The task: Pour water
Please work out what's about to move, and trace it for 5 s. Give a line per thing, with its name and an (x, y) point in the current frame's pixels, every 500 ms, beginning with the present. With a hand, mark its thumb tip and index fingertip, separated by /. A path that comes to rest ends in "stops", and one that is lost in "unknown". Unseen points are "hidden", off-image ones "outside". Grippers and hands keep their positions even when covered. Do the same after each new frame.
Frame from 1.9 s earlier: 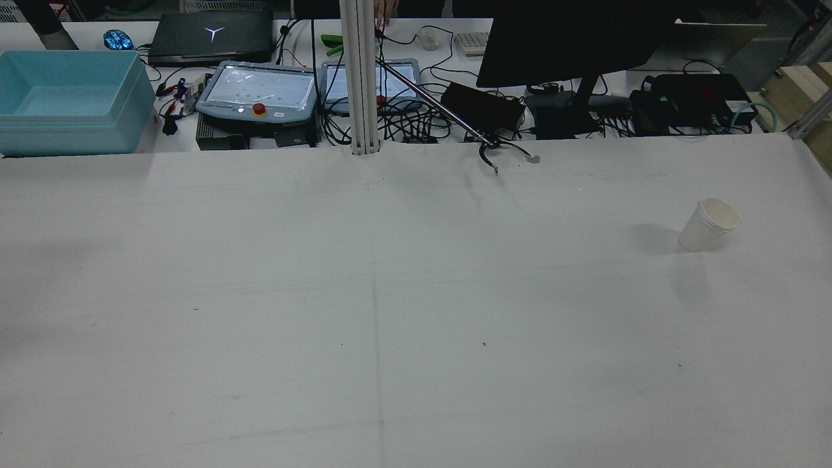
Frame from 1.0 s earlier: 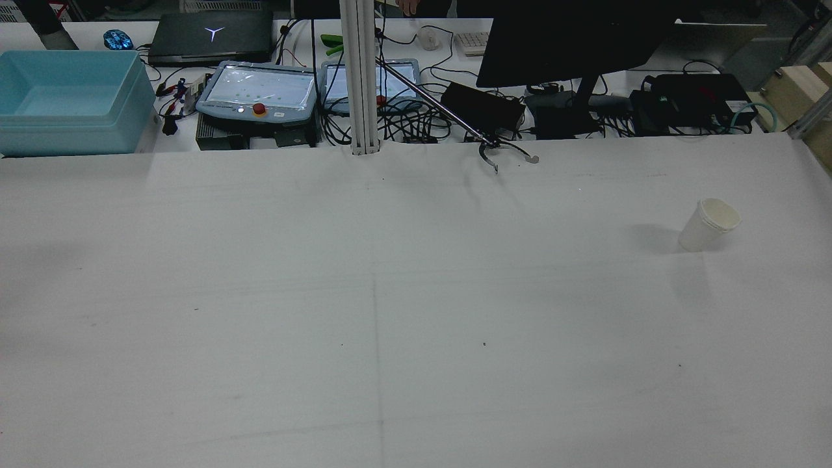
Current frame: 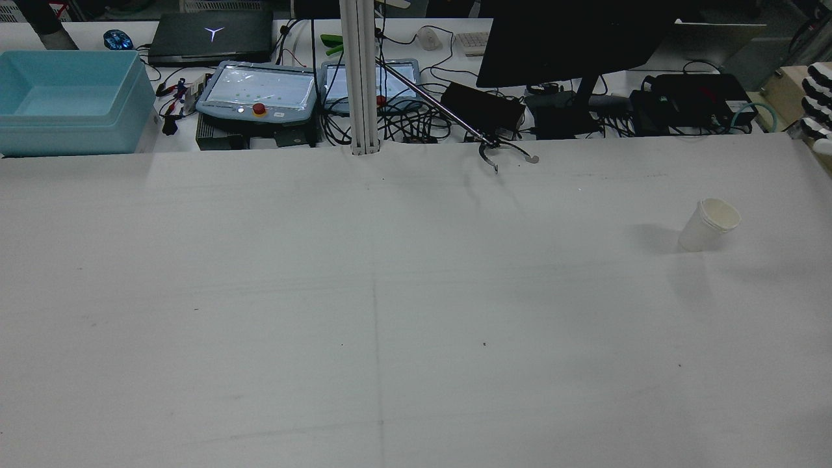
right robot hand: (814, 147)/(801, 124) (801, 151)/(790, 125) (794, 155)/(782, 129) (794, 157)/(781, 131) (796, 158)/(780, 131) (797, 159)/(780, 131) (800, 175)/(780, 141) (805, 204)/(781, 159) (810, 234)/(782, 177) (799, 248)/(770, 186) (775, 251)/(748, 190)

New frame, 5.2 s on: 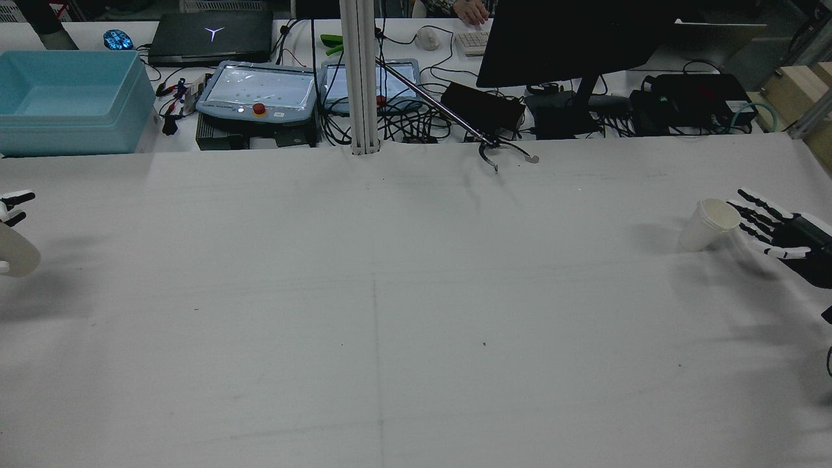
white paper cup: (709, 225) (699, 222) (690, 219) (682, 203) (682, 142) (679, 64) (611, 35) (493, 100) (461, 162) (486, 145) (634, 75)
beige paper cup: (6, 248) (5, 251) (3, 253) (12, 252) (91, 244) (236, 242) (346, 251) (404, 250) (402, 234) (390, 225) (289, 227)
left robot hand: (9, 268)/(8, 218) (6, 270)/(5, 221) (2, 273)/(3, 224) (15, 272)/(17, 224) (106, 267)/(109, 218) (252, 267)/(258, 220) (361, 280)/(371, 233) (419, 282)/(428, 234) (419, 264)/(428, 217) (407, 256)/(417, 208) (304, 254)/(313, 206)
right robot hand: (764, 252)/(738, 191) (732, 245)/(707, 193) (701, 238)/(676, 194) (672, 219)/(648, 179) (660, 161)/(635, 116) (653, 87)/(631, 45) (588, 61)/(572, 19) (490, 140)/(455, 72) (473, 198)/(428, 138) (491, 183)/(447, 130) (614, 103)/(589, 62)
human hand: (489, 16)/(481, 25) (484, 18)/(477, 27) (480, 20)/(473, 29) (469, 21)/(462, 30) (451, 17)/(443, 27) outside (443, 7)/(438, 14) outside outside outside outside

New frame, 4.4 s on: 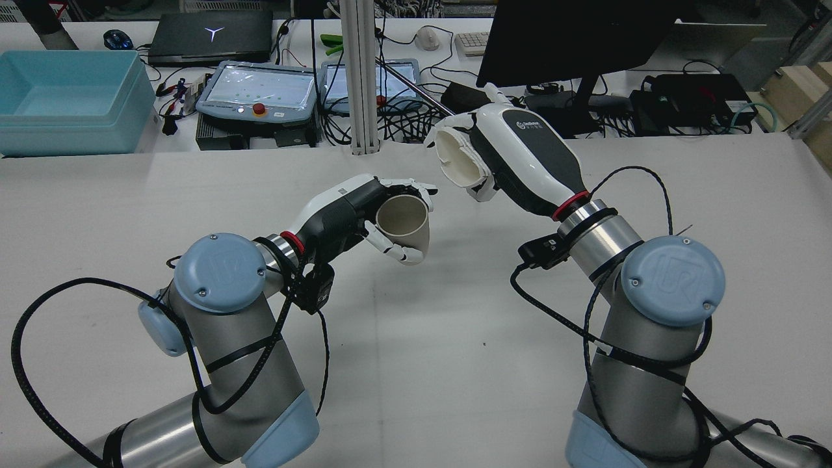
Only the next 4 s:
white paper cup: (465, 155) (614, 85) (763, 15) (771, 68) (772, 128) (774, 187) (770, 195) (767, 203) (766, 207)
beige paper cup: (404, 225) (303, 227) (201, 229) hidden hidden hidden hidden hidden hidden
left robot hand: (421, 256)/(432, 208) (318, 254)/(327, 206) (215, 252)/(223, 204) outside outside outside outside outside outside
right robot hand: (474, 194)/(428, 139) (597, 114)/(569, 71) (720, 34)/(711, 3) (732, 79)/(724, 49) (739, 131)/(730, 100) (746, 183)/(737, 151) (744, 200)/(741, 151) (742, 218)/(745, 152) (741, 226)/(747, 152)

